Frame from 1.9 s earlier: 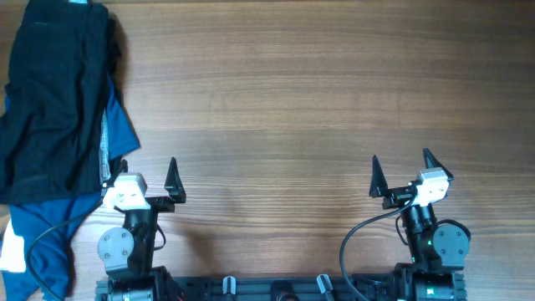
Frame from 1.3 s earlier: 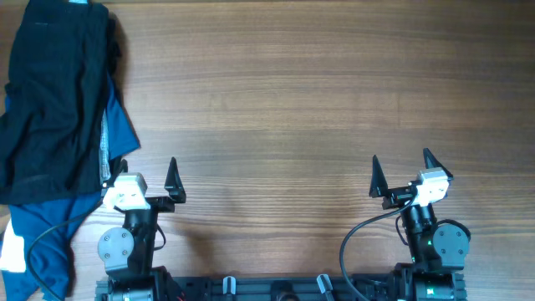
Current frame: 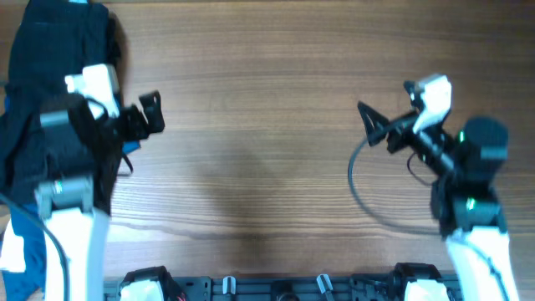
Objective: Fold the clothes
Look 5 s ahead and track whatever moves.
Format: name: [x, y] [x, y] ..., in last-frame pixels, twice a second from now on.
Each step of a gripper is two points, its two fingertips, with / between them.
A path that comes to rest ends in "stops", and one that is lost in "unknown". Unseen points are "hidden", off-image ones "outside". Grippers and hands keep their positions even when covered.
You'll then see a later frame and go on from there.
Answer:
black shorts: [55, 105] [55, 105] [55, 105] [95, 105] [161, 105] [227, 106] [255, 119] [259, 122] [259, 122] [259, 122] [273, 115]
robot's left gripper: [112, 103]/[157, 97] [115, 53]/[157, 53] [74, 80]/[107, 74] [92, 84]/[96, 84] [115, 51]/[115, 51] [313, 63]/[313, 63] [334, 82]/[370, 91] [193, 75]/[233, 69] [196, 91]/[234, 85] [201, 94]/[240, 89] [201, 93]/[240, 89]
robot's right gripper: [361, 105]/[402, 85] [340, 74]/[367, 69] [340, 73]/[365, 70] [341, 73]/[366, 70] [351, 65]/[367, 63] [426, 52]/[443, 57] [446, 52]/[465, 60] [362, 60]/[387, 62] [353, 67]/[374, 73] [339, 65]/[349, 70] [358, 42]/[359, 42]

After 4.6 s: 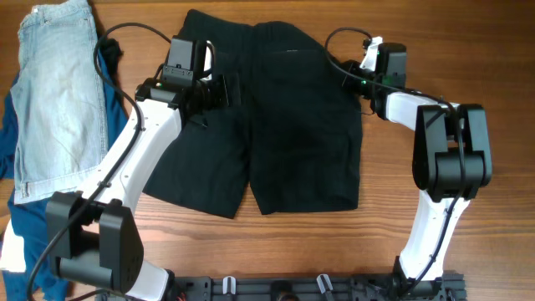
black shorts: [259, 122] [277, 114] [277, 114] [278, 112] [278, 112] [278, 112] [294, 118] [320, 125] [326, 123] [332, 121] [319, 117]
robot's left gripper: [201, 94]/[240, 89] [201, 93]/[240, 88] [202, 90]/[240, 85] [202, 90]/[240, 86] [207, 110]/[243, 105] [198, 87]/[233, 80] [198, 88]/[233, 82] [198, 94]/[233, 87] [201, 135]/[227, 133] [214, 140]/[214, 140] [189, 86]/[189, 86]
robot's right gripper: [337, 68]/[340, 69] [361, 33]/[361, 33] [309, 58]/[310, 58] [382, 50]/[416, 52] [339, 74]/[374, 71] [351, 80]/[375, 80] [376, 103]/[376, 103] [426, 126]/[426, 127] [403, 99]/[427, 123] [406, 78]/[431, 96] [396, 70]/[422, 86]

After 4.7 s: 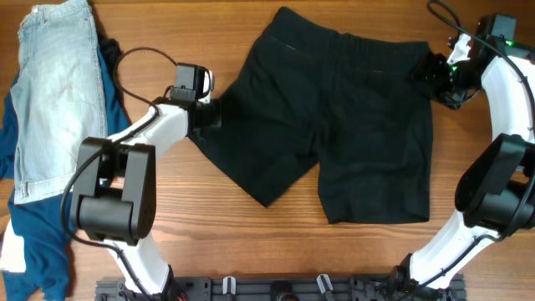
black shorts: [331, 117] [308, 117] [295, 117] [294, 118] [298, 123] [306, 131] [305, 128] [297, 123] [275, 110] stops
robot's left gripper: [212, 114]/[212, 114] [177, 57]/[177, 57] [165, 76]/[197, 64] [191, 94]/[224, 82] [207, 93]/[241, 84] [191, 102]/[227, 95] [190, 104]/[221, 96] [181, 73]/[214, 70] [166, 48]/[201, 50] [177, 97]/[220, 96] [219, 178]/[242, 168]
robot's right gripper: [406, 77]/[431, 95] [391, 65]/[418, 80] [403, 49]/[432, 60] [392, 77]/[411, 83] [420, 128]/[421, 128] [418, 146]/[420, 148] [407, 93]/[440, 115] [397, 85]/[431, 104] [390, 81]/[424, 99] [405, 66]/[444, 86] [402, 75]/[441, 95]

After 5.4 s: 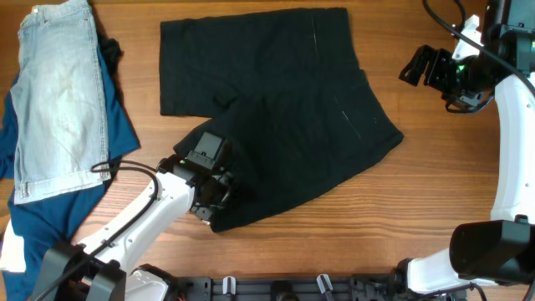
black shorts: [275, 110] [275, 110] [275, 110] [272, 110] [265, 107] [261, 105] [263, 105] [271, 111] stops
robot's left gripper: [212, 212]/[231, 188] [213, 225]/[225, 208] [222, 228]/[245, 194] [217, 225]/[218, 224] [180, 183]/[180, 183] [171, 175]/[172, 175] [171, 177]/[171, 177] [152, 150]/[152, 150] [140, 123]/[140, 123] [161, 49]/[161, 49] [184, 129]/[221, 128]
robot's right gripper: [402, 75]/[441, 95] [402, 75]/[442, 94] [402, 74]/[442, 94] [403, 74]/[442, 93] [389, 114]/[419, 130] [354, 157]/[376, 171] [370, 168]/[370, 169] [390, 170]/[390, 171] [391, 158]/[391, 158] [388, 107]/[389, 107] [388, 113]/[388, 114]

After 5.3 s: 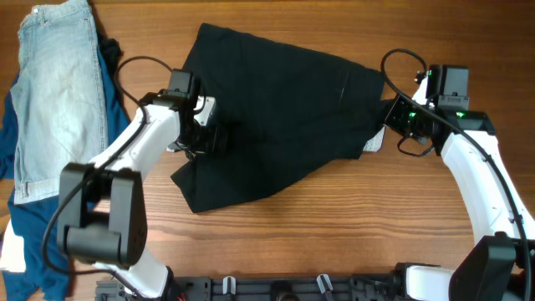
black shorts: [272, 115] [272, 113] [272, 104] [274, 102] [277, 104] [279, 93] [278, 91] [278, 93] [277, 96] [274, 103] [273, 108]
robot's left gripper: [191, 146]/[224, 150] [216, 155]/[216, 155] [202, 110]/[202, 110] [169, 100]/[169, 100] [187, 71]/[187, 71] [206, 25]/[206, 25] [191, 30]/[228, 28] [172, 97]/[209, 94] [191, 119]/[191, 118] [167, 144]/[201, 139] [168, 92]/[199, 92]
robot's right gripper: [388, 115]/[388, 115] [388, 115]/[388, 115] [387, 137]/[387, 137] [403, 161]/[404, 161] [393, 133]/[393, 133] [389, 88]/[390, 88] [370, 75]/[399, 92] [347, 90]/[380, 96] [354, 89]/[366, 91] [359, 93]/[379, 100] [369, 93]/[396, 104]

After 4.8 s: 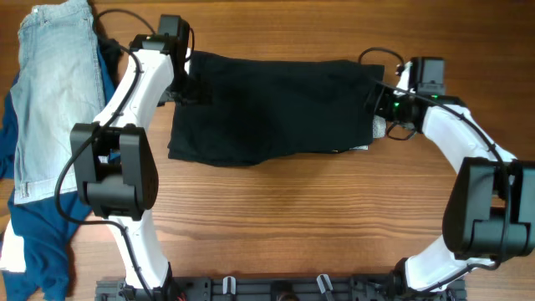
black shorts: [273, 108] [273, 108] [273, 108] [273, 108] [275, 108] [276, 110] [277, 111] [278, 115] [278, 115] [288, 115] [318, 113]
robot's left gripper: [167, 102]/[205, 100] [179, 97]/[183, 97] [188, 101]/[188, 101] [188, 101]/[188, 101] [202, 103]/[202, 103] [249, 107]/[249, 107] [248, 105]/[248, 105] [232, 92]/[233, 92] [192, 70]/[205, 68] [183, 71]/[201, 69] [182, 71]/[201, 69]
robot's right gripper: [366, 99]/[393, 112] [367, 97]/[393, 106] [364, 101]/[389, 110] [355, 105]/[365, 110] [376, 95]/[377, 95] [347, 80]/[348, 80] [267, 85]/[268, 85] [265, 94]/[268, 94] [264, 98]/[298, 99] [278, 132]/[311, 128] [365, 93]/[397, 106]

